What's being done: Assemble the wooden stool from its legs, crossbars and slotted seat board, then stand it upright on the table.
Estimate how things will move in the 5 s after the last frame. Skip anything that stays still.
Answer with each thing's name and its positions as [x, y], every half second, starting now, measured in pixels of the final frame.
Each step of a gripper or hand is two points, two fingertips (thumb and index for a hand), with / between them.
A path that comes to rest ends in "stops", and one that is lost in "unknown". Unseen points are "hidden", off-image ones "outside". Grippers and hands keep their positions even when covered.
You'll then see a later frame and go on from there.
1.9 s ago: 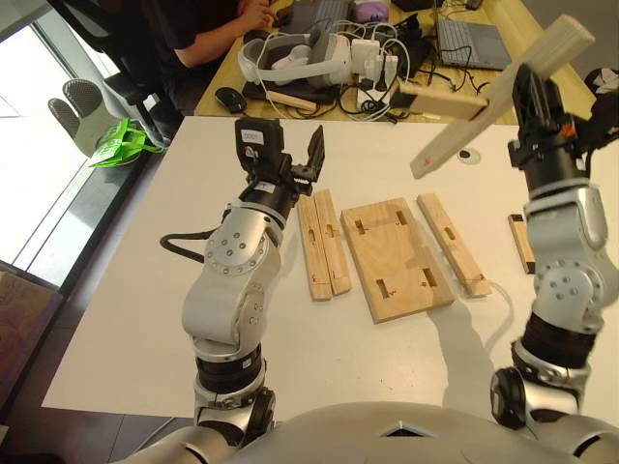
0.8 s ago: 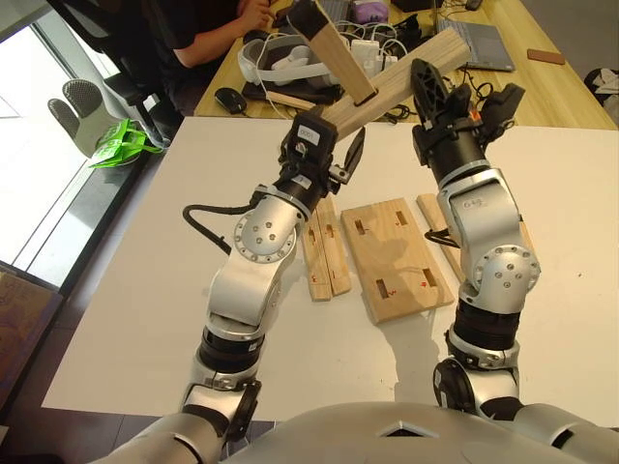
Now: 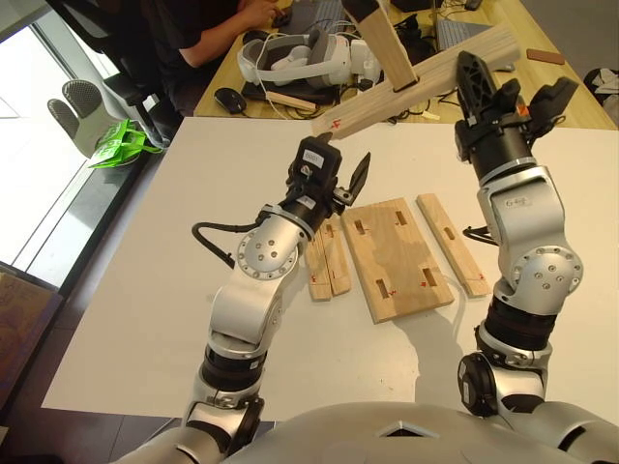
wooden leg marked 4: [416, 84] [472, 160] [444, 247] [441, 268] [476, 196] [547, 97] [509, 63] [490, 54] [473, 82] [460, 132] [446, 182]
wooden crossbar with black ends: [383, 40] [432, 146] [406, 253] [412, 303] [436, 218] [499, 86] [477, 23] [470, 10] [449, 55] [424, 133] [399, 212]
slotted wooden seat board: [396, 258] [396, 258] [396, 258] [396, 258] [394, 258] [390, 259] [390, 259] [383, 244] [379, 232] [379, 230] [378, 227]
left gripper: [329, 132]/[369, 152] [246, 142]/[290, 144] [225, 139]/[270, 136] [228, 137]/[273, 134] [247, 149]/[288, 153] [319, 216]/[343, 244] [425, 277]/[432, 311] [413, 257]/[416, 282] [378, 216]/[387, 236] [336, 189]/[357, 205] [295, 161]/[327, 174]
right gripper: [462, 52]/[475, 60] [500, 122]/[512, 124] [459, 209]/[472, 209] [444, 237]/[461, 229] [476, 162]/[494, 159] [584, 44]/[599, 52] [563, 12]/[575, 20] [555, 0]/[568, 3] [525, 36]/[542, 35] [485, 95]/[507, 94] [446, 155]/[472, 153]

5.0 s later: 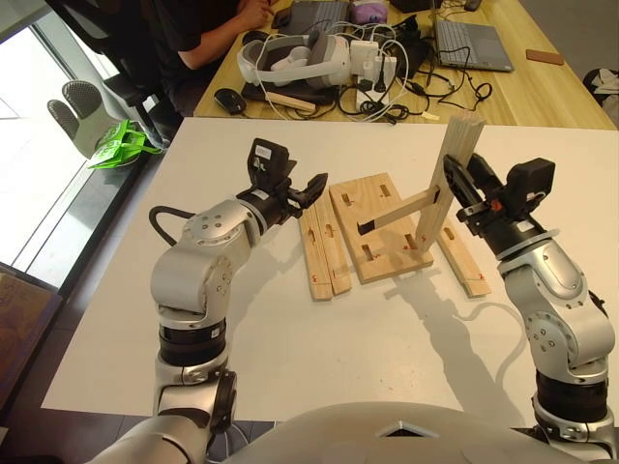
wooden leg marked 4: [446, 182] [444, 165] [440, 176] [441, 181] [445, 181] [441, 189] [440, 196] stops
wooden crossbar with black ends: [399, 212] [394, 192] [392, 201] [396, 206] [400, 210] [398, 219] [396, 223] [393, 222] stops
slotted wooden seat board: [378, 227] [378, 227] [379, 227] [380, 227] [381, 226] [379, 227] [372, 230] [366, 230] stops
left gripper: [295, 161]/[327, 174] [302, 160]/[334, 173] [302, 160]/[334, 173] [303, 160]/[335, 173] [304, 160]/[336, 173] [303, 161]/[335, 176] [295, 168]/[328, 182] [279, 179]/[313, 191] [259, 210]/[290, 223] [255, 243]/[281, 254] [277, 239]/[303, 244]
right gripper: [446, 155]/[472, 153] [445, 137]/[472, 137] [441, 148]/[467, 146] [444, 154]/[468, 152] [447, 157]/[472, 155] [444, 170]/[469, 166] [471, 149]/[496, 147] [533, 66]/[561, 69] [556, 98]/[579, 99] [480, 250]/[491, 240] [386, 283]/[397, 265]

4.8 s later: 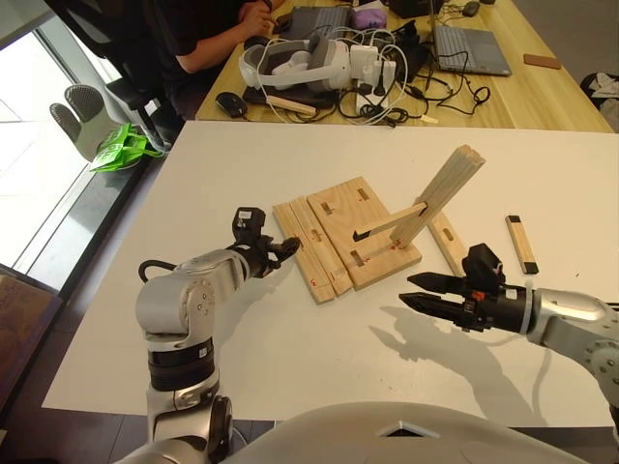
wooden leg marked 3: [303, 251] [303, 251] [302, 252] [287, 233] [252, 181] [217, 129] [244, 53] [324, 55] [341, 60] [338, 63] [335, 65]
left gripper: [273, 237]/[300, 242] [284, 243]/[307, 249] [291, 243]/[309, 247] [279, 220]/[292, 222] [243, 170]/[255, 171] [207, 119]/[218, 119] [233, 20]/[252, 21] [313, 17]/[334, 27] [324, 29]/[347, 42] [307, 27]/[335, 55] [291, 24]/[324, 67]
right gripper: [399, 296]/[407, 278] [367, 265]/[381, 245] [359, 221]/[376, 202] [377, 169]/[395, 153] [410, 115]/[426, 109] [443, 62]/[458, 64] [435, 7]/[459, 17] [425, 0]/[449, 0] [401, 0]/[424, 0] stops
human hand on the left: [268, 14]/[276, 22] [267, 11]/[274, 19] [267, 12]/[274, 20] [267, 12]/[275, 20] [268, 7]/[277, 14] [269, 3]/[279, 9] [265, 7]/[273, 14] stops

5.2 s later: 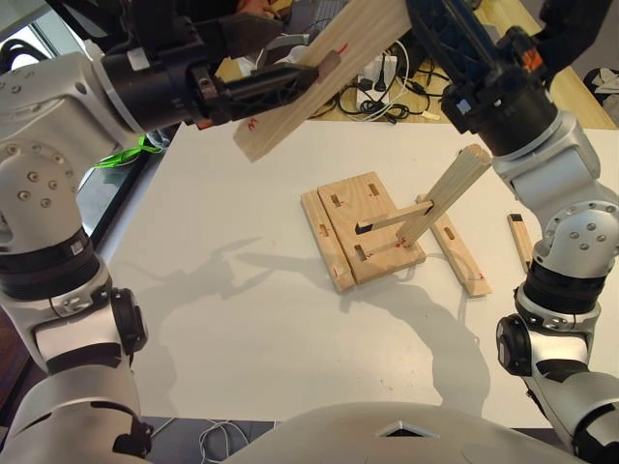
wooden leg marked 3: [334, 66] [328, 69] [342, 99] [341, 136] [341, 150] [341, 164] [329, 141] [288, 119] [240, 191] [243, 173] [246, 155]
left gripper: [284, 23]/[319, 72] [301, 41]/[337, 89] [320, 69]/[351, 112] [342, 104]/[377, 152] [348, 116]/[375, 152] [354, 128]/[374, 153] [334, 95]/[353, 118] [289, 74]/[309, 85] [232, 152]/[250, 152] [231, 131]/[250, 131] [231, 110]/[249, 109]
right gripper: [399, 0]/[421, 0] [372, 5]/[391, 5] [375, 37]/[399, 34] [357, 89]/[390, 70] [351, 109]/[382, 84] [345, 128]/[374, 97] [345, 98]/[370, 67] [413, 38]/[431, 31] [523, 197]/[547, 164] [460, 245]/[476, 209] [397, 292]/[405, 254]
human hand on the left: [267, 7]/[277, 14] [266, 5]/[274, 12] [266, 4]/[275, 10] [263, 7]/[271, 14] [264, 7]/[271, 15] [264, 8]/[272, 16] [266, 3]/[274, 10] [267, 3]/[275, 8] [262, 1]/[270, 4] stops

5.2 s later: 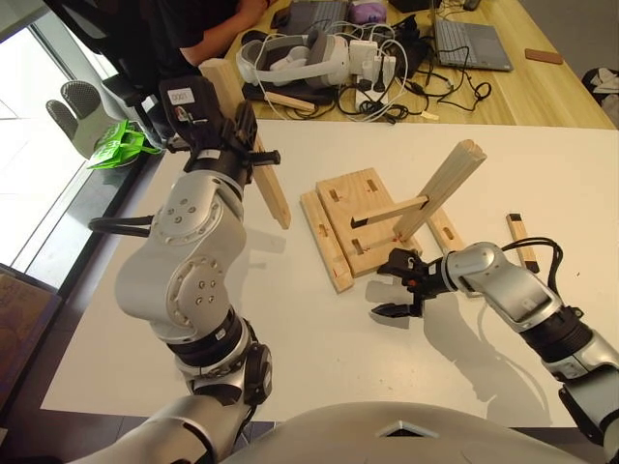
wooden leg marked 4: [438, 191] [423, 174] stops
wooden crossbar with black ends: [390, 212] [376, 189] stops
slotted wooden seat board: [368, 221] [361, 203] stops
wooden leg marked 3: [248, 148] [249, 148] [237, 137] [259, 183] [290, 153] [280, 173] [277, 181] [284, 182] [272, 181] [295, 167] [303, 185]
left gripper: [230, 102]/[249, 101] [227, 106]/[245, 103] [210, 98]/[227, 93] [236, 148]/[252, 145] [270, 115]/[286, 113] [256, 139]/[272, 137] [252, 148]/[269, 145] [259, 150]/[274, 146] [240, 152]/[254, 145] [258, 138]/[273, 131] [274, 154]/[289, 149]
right gripper: [371, 311]/[377, 272] [353, 295]/[361, 250] [448, 53]/[464, 32] [567, 74]/[578, 81] [447, 162]/[458, 151] [443, 169]/[454, 153] [437, 173]/[449, 155] [451, 156]/[457, 138] [460, 146]/[464, 127] [461, 146]/[460, 121] [464, 141]/[467, 116]
human hand on the left: [261, 1]/[269, 4] [261, 1]/[269, 4] [261, 1]/[269, 4] [260, 0]/[268, 3] [224, 34]/[231, 42] outside outside outside outside outside outside

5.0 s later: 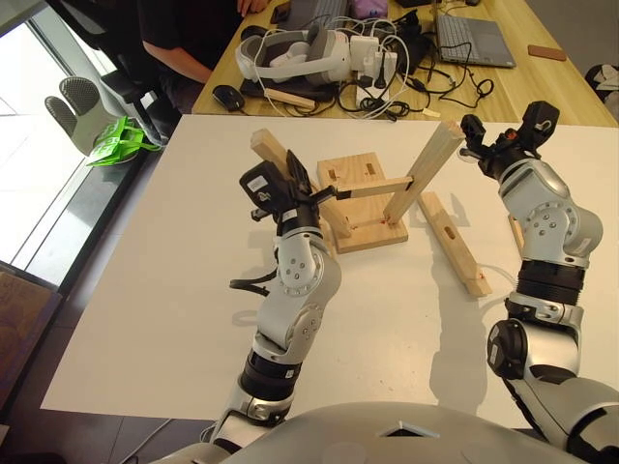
wooden leg marked 4: [423, 173] [419, 175] [416, 175] [415, 174] [417, 173] [417, 173] [417, 173] [417, 173] [410, 174] [400, 174] [398, 175]
wooden crossbar with black ends: [374, 188] [370, 189] [368, 189] [367, 189] [368, 188] [368, 188] [368, 188] [368, 188] [361, 187] [352, 187] [350, 188]
slotted wooden seat board: [361, 202] [359, 202] [358, 203] [357, 203] [358, 202] [358, 202] [358, 202] [357, 202] [351, 202] [344, 202] [343, 202]
wooden leg marked 3: [303, 185] [304, 181] [302, 187] [297, 193] [292, 189] [300, 172] [302, 176] [304, 179] [303, 177] [296, 185] [291, 195]
left gripper: [274, 154]/[289, 149] [279, 151]/[295, 147] [281, 157]/[297, 153] [278, 164]/[293, 160] [267, 159]/[282, 155] [274, 139]/[289, 135] [275, 144]/[290, 140] [279, 147]/[294, 143] [280, 145]/[296, 141] [275, 153]/[291, 149] [271, 164]/[286, 160]
right gripper: [464, 141]/[467, 116] [463, 142]/[465, 115] [469, 138]/[471, 111] [473, 134]/[476, 107] [472, 135]/[474, 107] [478, 130]/[480, 102] [483, 126]/[486, 99] [483, 122]/[486, 95] [481, 121]/[485, 94] [480, 119]/[484, 91] [479, 116]/[482, 88]
human hand on the left: outside outside outside outside [237, 18]/[243, 24] [256, 6]/[264, 9] [264, 4]/[275, 9] [263, 6]/[275, 14] [261, 3]/[270, 10] [252, 0]/[261, 2] [242, 0]/[251, 0]

